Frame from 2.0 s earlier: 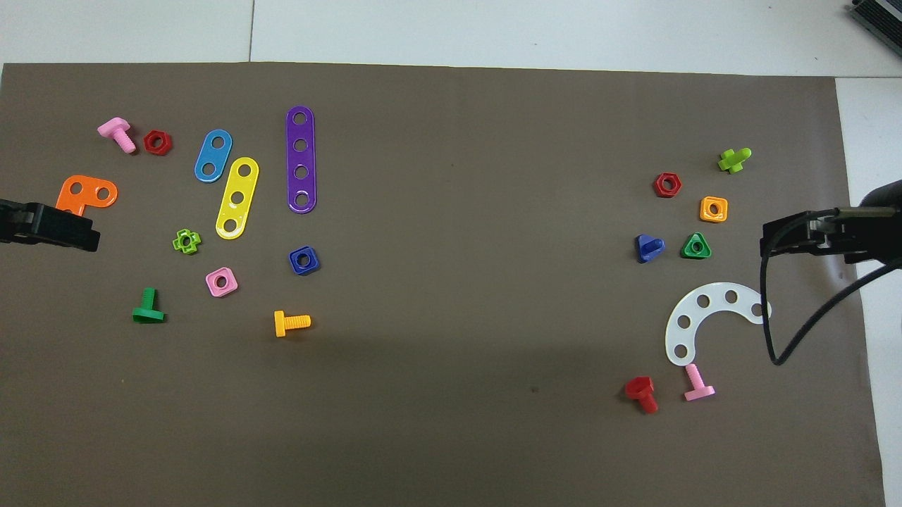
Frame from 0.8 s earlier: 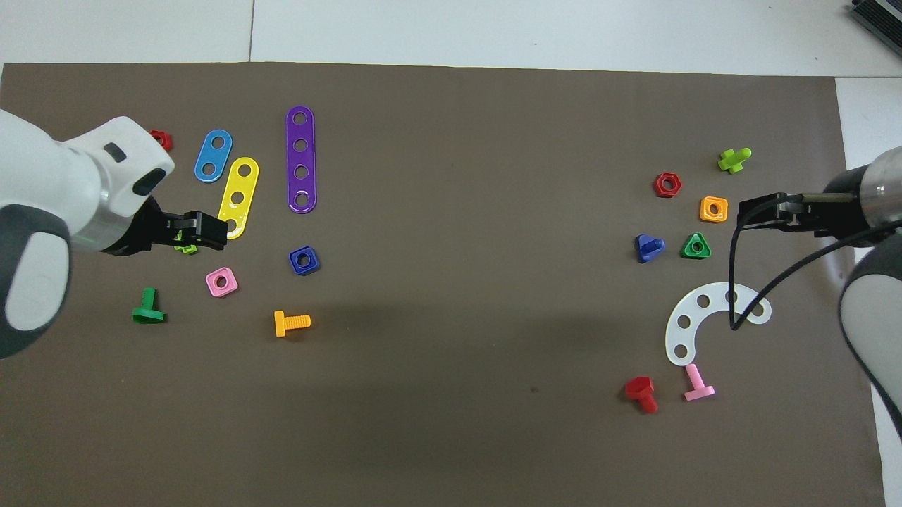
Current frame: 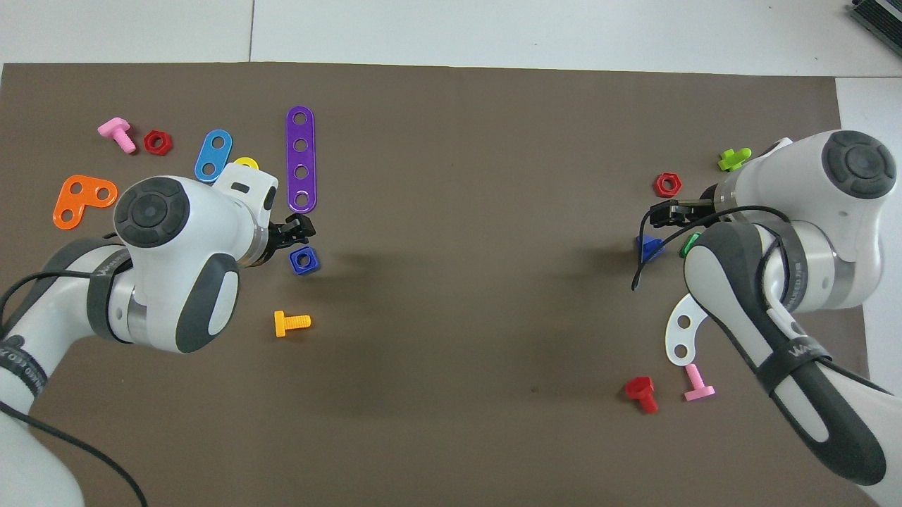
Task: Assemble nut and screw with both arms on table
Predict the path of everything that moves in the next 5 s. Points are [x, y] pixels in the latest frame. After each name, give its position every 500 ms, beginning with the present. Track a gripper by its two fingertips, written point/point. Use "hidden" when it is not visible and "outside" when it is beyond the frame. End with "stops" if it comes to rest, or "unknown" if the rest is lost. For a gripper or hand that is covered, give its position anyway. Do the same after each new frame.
blue square nut: [303, 261] [303, 261] [302, 262] [296, 255] [293, 235] [318, 230] [352, 232] [401, 247] [431, 256] hidden hidden
blue screw with triangular head: [648, 248] [648, 248] [648, 248] [640, 248] [616, 247] [524, 274] hidden [472, 287] [472, 287] hidden hidden
robot's left gripper: [299, 233]/[255, 254] [319, 243]/[284, 260] [309, 251]/[285, 259] [306, 242]/[281, 250] [303, 222]/[276, 229] [327, 214]/[300, 223] [369, 217]/[343, 229] [406, 229]/[380, 242] [447, 247]/[423, 259] [476, 267]/[452, 279] [489, 288]/[465, 298]
robot's right gripper: [714, 223]/[662, 220] [680, 238]/[636, 238] [669, 241]/[640, 241] [660, 241]/[650, 241] [629, 238]/[619, 237] [533, 265]/[523, 264] [485, 284]/[476, 282] [511, 274]/[473, 267] [642, 238]/[588, 225] [747, 232]/[684, 222] [805, 222]/[730, 209]

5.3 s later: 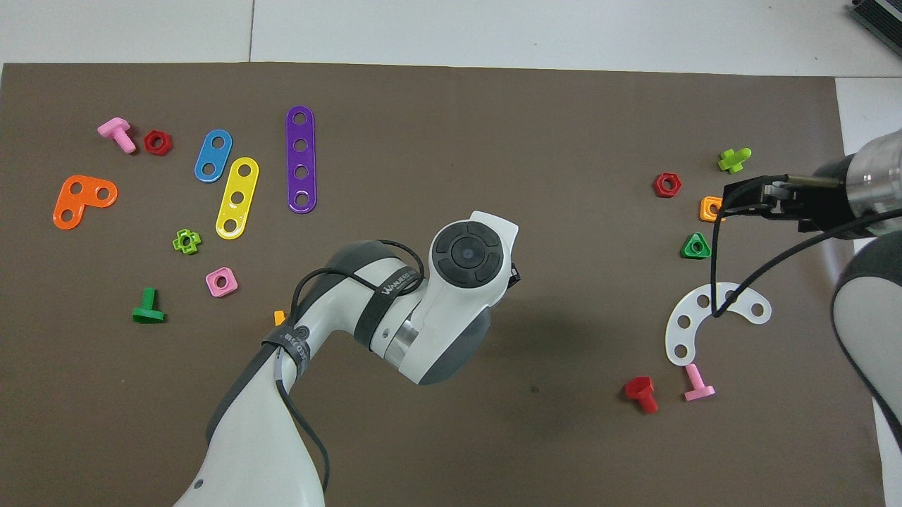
robot's left gripper: [491, 293]/[468, 303] [490, 291]/[467, 301] [496, 286]/[472, 297] [484, 275]/[461, 287] [480, 287]/[458, 298] [485, 280]/[452, 297] [454, 228]/[403, 253] [259, 211]/[192, 225] [77, 220]/[5, 231] [54, 229]/outside unknown

